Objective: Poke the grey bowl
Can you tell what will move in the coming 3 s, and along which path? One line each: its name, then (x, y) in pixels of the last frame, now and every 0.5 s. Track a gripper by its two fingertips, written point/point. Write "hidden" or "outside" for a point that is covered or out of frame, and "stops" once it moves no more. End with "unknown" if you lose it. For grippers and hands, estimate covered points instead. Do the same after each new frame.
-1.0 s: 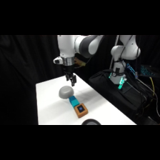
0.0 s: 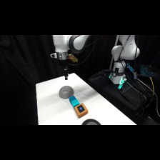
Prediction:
robot gripper: (66, 80)/(64, 75) (63, 80)/(61, 77) (62, 83)/(61, 81) (63, 87)/(63, 86) (64, 88)/(63, 87) (63, 84)/(62, 83) (62, 78)/(61, 78)

